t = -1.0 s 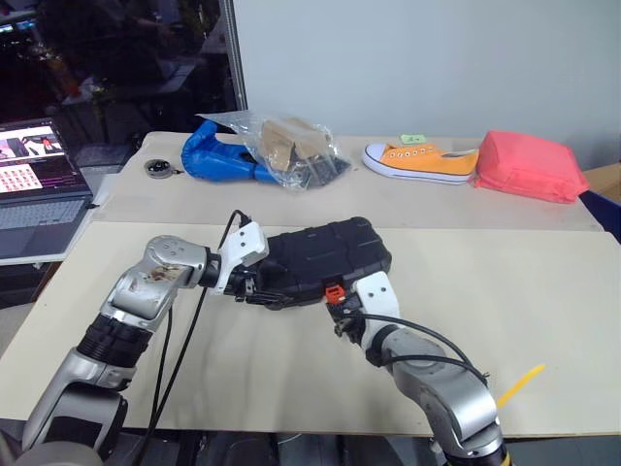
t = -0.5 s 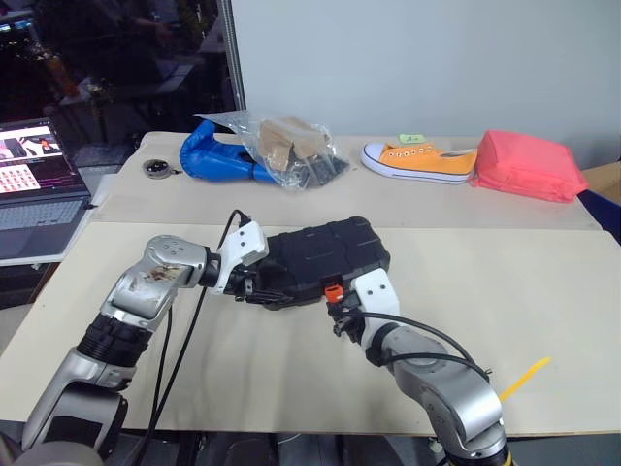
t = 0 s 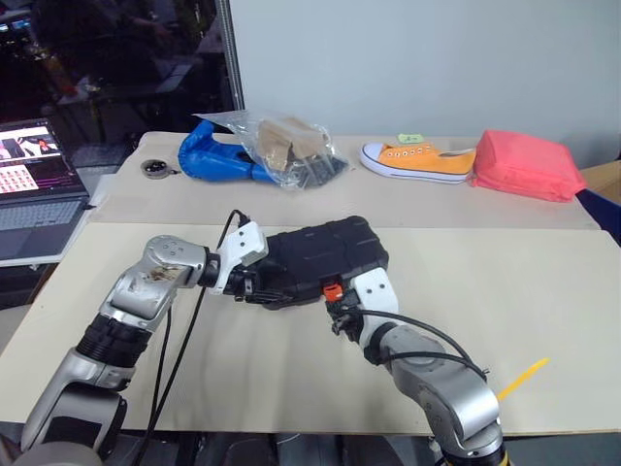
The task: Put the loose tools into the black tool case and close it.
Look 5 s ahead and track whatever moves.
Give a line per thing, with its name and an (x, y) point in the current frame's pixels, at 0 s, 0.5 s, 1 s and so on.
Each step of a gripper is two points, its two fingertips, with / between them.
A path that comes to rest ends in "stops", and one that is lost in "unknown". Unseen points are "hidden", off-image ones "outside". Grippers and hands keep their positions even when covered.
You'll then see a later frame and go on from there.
right gripper: (326, 293)/(332, 291) (325, 300)/(331, 297) (323, 301)/(329, 299) (317, 300)/(323, 299) (311, 300)/(316, 298) (338, 301)/(343, 298) (330, 297)/(335, 294) (334, 281)/(339, 278) (330, 277)/(335, 276) (339, 283)/(346, 279) (359, 288)/(367, 282)

